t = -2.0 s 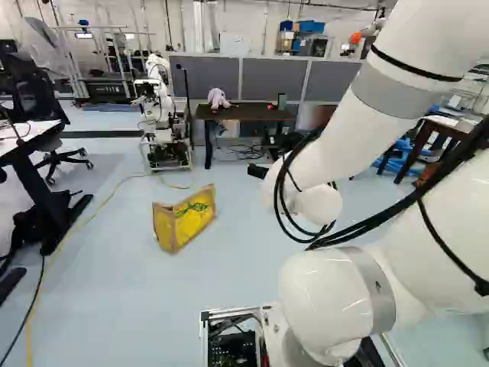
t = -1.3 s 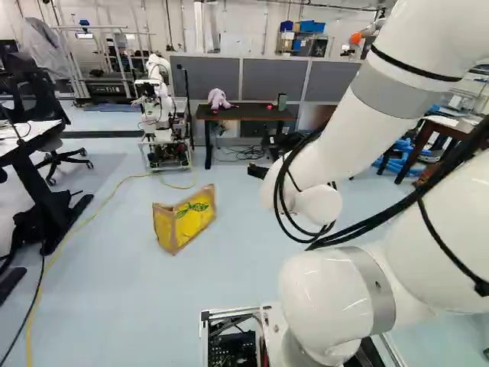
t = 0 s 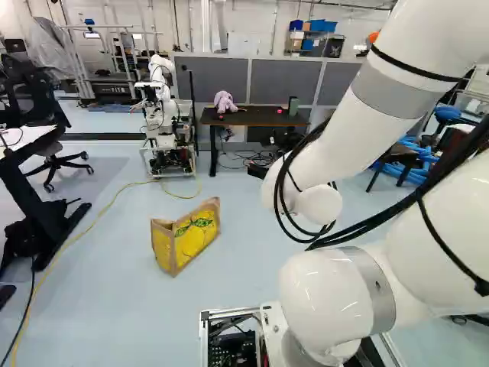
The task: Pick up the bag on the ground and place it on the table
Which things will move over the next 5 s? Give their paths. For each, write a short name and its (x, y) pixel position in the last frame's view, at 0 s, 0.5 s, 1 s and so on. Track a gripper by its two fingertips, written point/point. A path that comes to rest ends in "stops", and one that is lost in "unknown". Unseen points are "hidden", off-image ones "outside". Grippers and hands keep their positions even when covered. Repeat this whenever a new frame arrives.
yellow lemon-print tote bag: (186, 237) (196, 242) (209, 248) (217, 252) (225, 257) (230, 259) stops
robot's right gripper: (253, 165)/(286, 163) (253, 165)/(286, 163) (253, 165)/(286, 163) (253, 165)/(286, 163) (253, 165)/(286, 163) (252, 161)/(284, 160) (245, 164)/(276, 160) (240, 170)/(268, 166) (236, 179)/(262, 173) (231, 188)/(255, 180) (227, 192)/(250, 183)

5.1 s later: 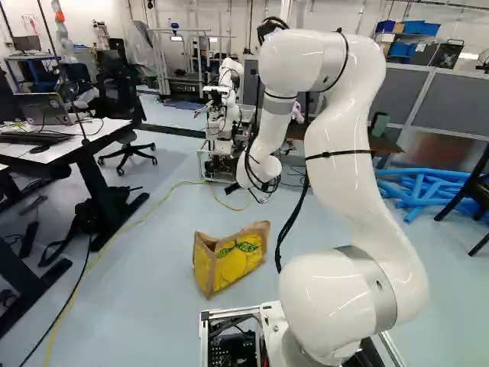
robot's right gripper: (227, 193)/(249, 184) (223, 199)/(244, 189) (224, 209)/(243, 197) (226, 217)/(241, 201) (232, 229)/(240, 209) (239, 239)/(240, 217) (243, 246)/(240, 224) (241, 248)/(237, 227) (237, 251)/(232, 231) (236, 255)/(231, 234) (235, 252)/(232, 239)

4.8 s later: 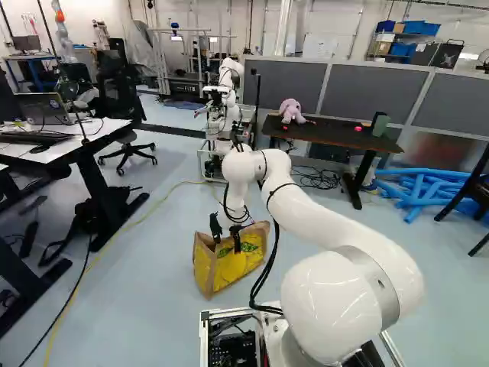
yellow lemon-print tote bag: (230, 259) (230, 258) (231, 256) (232, 255) (234, 253) (237, 254) (239, 255) (240, 254) (241, 252) (241, 248) (241, 243)
robot's right gripper: (236, 254)/(231, 235) (234, 247)/(233, 245) (233, 244)/(233, 243) (234, 240)/(233, 240) (235, 242)/(235, 241) (236, 246)/(236, 245) (237, 247)/(237, 247) (238, 246)/(238, 246) (239, 244)/(239, 243) (239, 239)/(239, 238) (238, 234)/(239, 233)

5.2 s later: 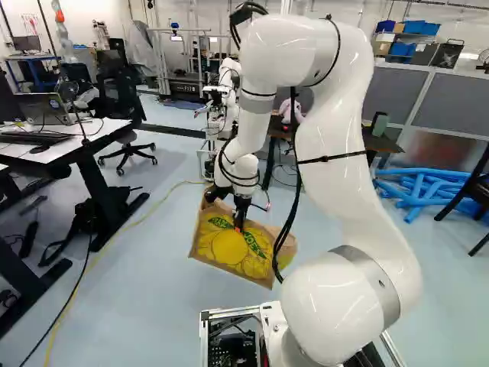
yellow lemon-print tote bag: (241, 242) (241, 239) (241, 236) (241, 232) (241, 227) (241, 219) (243, 212) (244, 208) (246, 202) (253, 193) (262, 184)
robot's right gripper: (238, 232)/(239, 232) (238, 228)/(239, 227) (238, 224)/(239, 223) (239, 219)/(239, 218) (239, 213)/(239, 213) (239, 205)/(239, 205) (239, 200)/(240, 199) (239, 194)/(240, 194) (241, 189)/(241, 188) (248, 180)/(248, 180) (256, 171)/(257, 171)

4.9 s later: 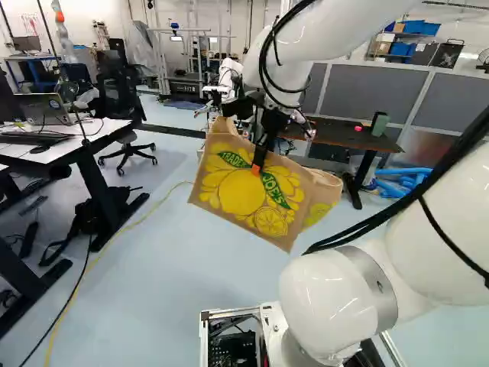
yellow lemon-print tote bag: (261, 185) (266, 178) stops
robot's right gripper: (255, 173)/(255, 173) (260, 164)/(260, 163) stops

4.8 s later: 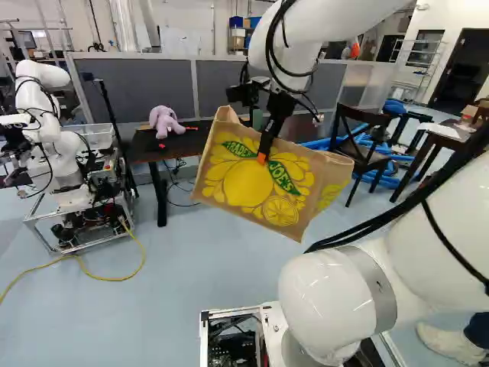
yellow lemon-print tote bag: (268, 175) (269, 175) (269, 175) (269, 175) (269, 175) (269, 175) (269, 175) (269, 175) (268, 172) (271, 168) (269, 164)
robot's right gripper: (260, 162)/(261, 162) (260, 162)/(261, 162) (260, 162)/(261, 162) (260, 162)/(261, 162) (260, 162)/(261, 162) (260, 162)/(261, 162) (260, 162)/(261, 162) (260, 162)/(261, 161) (260, 159)/(260, 159) (262, 155)/(262, 154) (262, 151)/(262, 150)

